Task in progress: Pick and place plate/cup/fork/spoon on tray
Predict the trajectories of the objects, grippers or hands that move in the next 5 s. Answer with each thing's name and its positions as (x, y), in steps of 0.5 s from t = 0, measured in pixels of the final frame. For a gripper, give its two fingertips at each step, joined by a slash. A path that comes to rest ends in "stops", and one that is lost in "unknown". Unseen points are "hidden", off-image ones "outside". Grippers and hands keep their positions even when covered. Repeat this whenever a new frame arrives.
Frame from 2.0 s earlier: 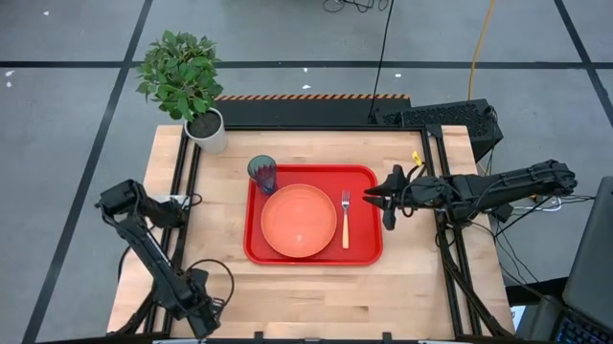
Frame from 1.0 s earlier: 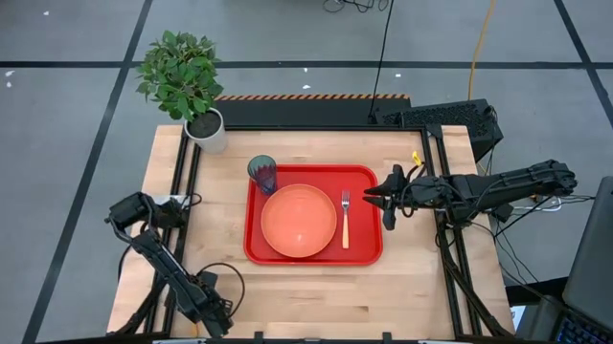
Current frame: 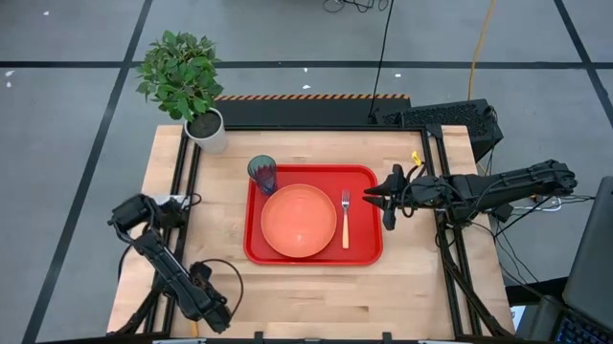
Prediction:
robot's left gripper: (170, 291)/(180, 297) (187, 282)/(192, 293) (191, 302)/(190, 315) (183, 305)/(182, 318) (184, 303)/(182, 315) (193, 302)/(192, 315) (184, 293)/(184, 306) (189, 290)/(188, 302) (195, 284)/(193, 296) (207, 277)/(205, 289) (225, 270)/(224, 282)

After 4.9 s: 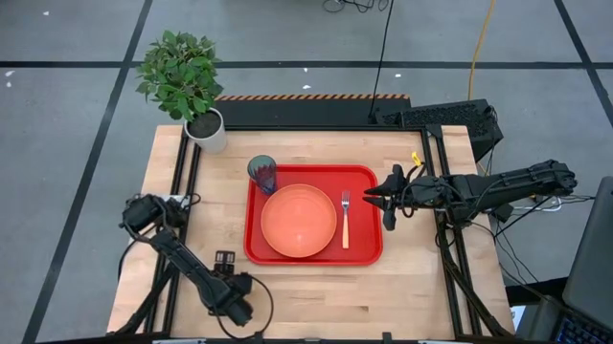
spoon with yellow handle: hidden hidden (220, 290) hidden hidden hidden (285, 210) (319, 199) (339, 194) (341, 190) (338, 189)
robot's left gripper: (225, 272)/(224, 283) (227, 273)/(224, 285) (227, 280)/(227, 284) (237, 281)/(237, 283) (254, 257)/(255, 260) (279, 227)/(279, 229) (285, 203)/(285, 205) (318, 197)/(318, 199) (344, 186)/(344, 189) (332, 180)/(331, 182) (330, 180)/(330, 182)
robot's right gripper: (363, 198)/(364, 192) (363, 198)/(364, 193) (363, 198)/(364, 192) (363, 198)/(364, 192) (360, 201)/(361, 195) (358, 219)/(357, 213) (347, 216)/(347, 210) (353, 214)/(352, 208) (360, 206)/(361, 200) (363, 202)/(364, 196) (352, 197)/(354, 191)

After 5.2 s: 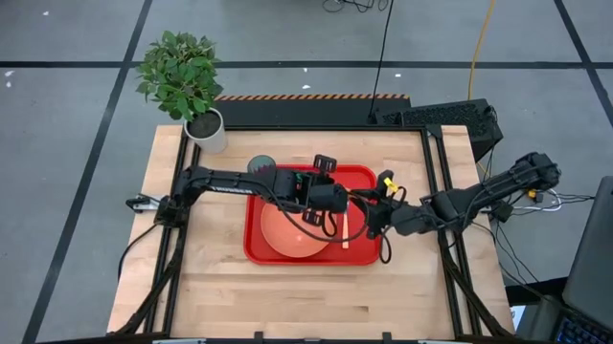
spoon with yellow handle: (337, 188) (340, 191) (341, 191) (341, 191) (341, 192) (341, 192) (341, 192) (341, 192) (343, 191) (365, 167) (372, 181)
robot's left gripper: (332, 183)/(331, 186) (335, 187)/(335, 190) (336, 188)/(335, 190) (335, 188)/(334, 190) (335, 188)/(334, 190) (335, 187)/(334, 190) (335, 187)/(335, 190) (335, 187)/(335, 189) (335, 183)/(333, 193) (314, 156)/(318, 168) (283, 124)/(293, 134)
robot's right gripper: (351, 195)/(352, 189) (349, 195)/(351, 185) (348, 195)/(350, 187) (346, 198)/(348, 191) (346, 199)/(348, 191) (346, 198)/(347, 192) (345, 200)/(346, 193) (346, 197)/(346, 193) (348, 195)/(348, 192) (370, 173)/(372, 171) (375, 184)/(377, 182)

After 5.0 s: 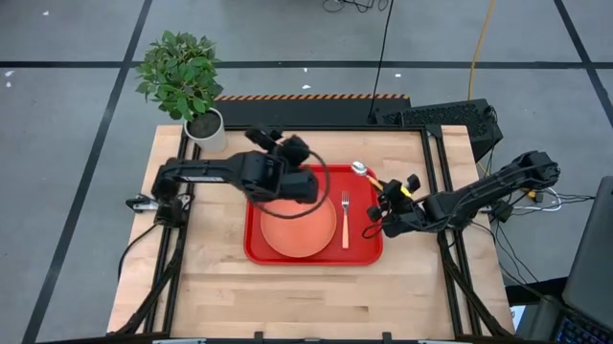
spoon with yellow handle: (372, 181) (372, 194) (373, 197) (370, 202) (362, 210) stops
robot's left gripper: (283, 124)/(293, 134) (254, 135)/(267, 143) (245, 143)/(259, 151) (246, 144)/(259, 152) (247, 148)/(259, 156) (249, 153)/(261, 161) (238, 151)/(251, 159) (223, 160)/(230, 166) (227, 175)/(227, 175) stops
robot's right gripper: (375, 184)/(377, 182) (374, 196)/(376, 194) (377, 198)/(379, 197) (377, 205)/(380, 203) (375, 211)/(378, 209) (361, 207)/(363, 203) (361, 193)/(362, 189) (359, 197)/(360, 193) (360, 201)/(362, 198) (346, 224)/(350, 223) (361, 216)/(365, 216)

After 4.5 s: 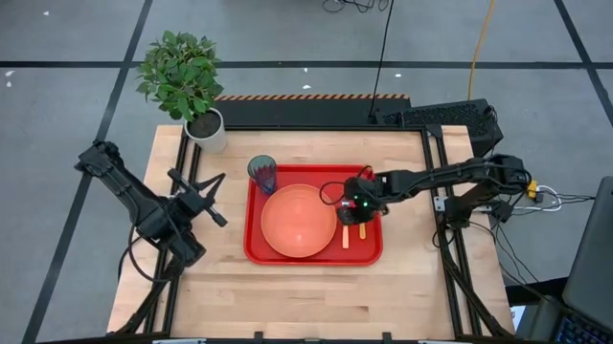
spoon with yellow handle: (362, 210) (362, 210) (362, 210) (362, 210) (361, 211) (361, 214) (364, 215) (364, 225) stops
robot's right gripper: (346, 224)/(350, 223) (361, 216)/(365, 216) (358, 215)/(365, 215) (356, 216)/(362, 215) (357, 218)/(362, 217) (358, 221)/(361, 220) (362, 220)/(364, 220) (362, 228)/(364, 228) (361, 225)/(364, 226) (358, 227)/(360, 227) (356, 227)/(361, 227)

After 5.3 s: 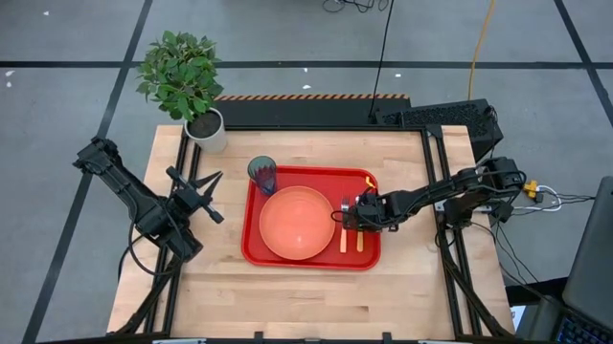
robot's right gripper: (355, 227)/(361, 227) (354, 226)/(360, 226) (360, 222)/(366, 221) (345, 233)/(351, 231) (348, 241)/(354, 240) (347, 237)/(353, 236) (347, 238)/(353, 237) (348, 245)/(354, 244) (346, 248)/(352, 247) (347, 248)/(353, 247) (344, 241)/(350, 239)

